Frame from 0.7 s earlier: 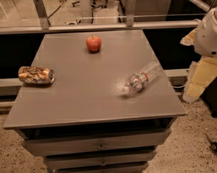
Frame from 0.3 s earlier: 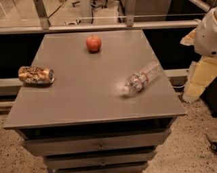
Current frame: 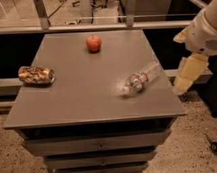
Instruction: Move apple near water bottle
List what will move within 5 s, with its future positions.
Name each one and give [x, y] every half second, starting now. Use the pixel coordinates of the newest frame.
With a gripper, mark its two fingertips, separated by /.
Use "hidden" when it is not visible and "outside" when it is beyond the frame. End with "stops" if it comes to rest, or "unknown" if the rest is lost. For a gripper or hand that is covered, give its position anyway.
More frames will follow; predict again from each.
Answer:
red apple: [94, 44] [94, 44] [94, 44] [94, 44] [94, 44] [94, 44] [94, 44] [94, 44] [94, 44] [96, 43] [100, 42]
robot gripper: [177, 93]/[175, 86] [153, 72]/[153, 65] [141, 60]/[142, 54] [134, 55]/[136, 48] [120, 52]/[123, 45] [106, 50]/[109, 42] [94, 50]/[98, 41] [87, 51]/[91, 41] [85, 50]/[89, 40] [89, 47]/[92, 41] [94, 47]/[96, 40]

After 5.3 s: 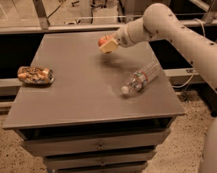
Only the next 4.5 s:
red apple: [106, 44] [116, 50] [122, 55] [127, 60] [130, 62] [132, 63] [135, 65] stops
clear plastic water bottle: [142, 78] [142, 78] [142, 78] [142, 78] [142, 78] [144, 79] [148, 81] [147, 80] [143, 78] [145, 79]
robot gripper: [101, 50]/[103, 42] [110, 57]/[112, 49] [116, 62]/[118, 54] [121, 67]/[122, 58] [124, 69]/[125, 61] [125, 72]/[127, 61] [125, 76]/[128, 61] [130, 71]/[132, 59] [139, 60]/[140, 54] [157, 52]/[158, 47]

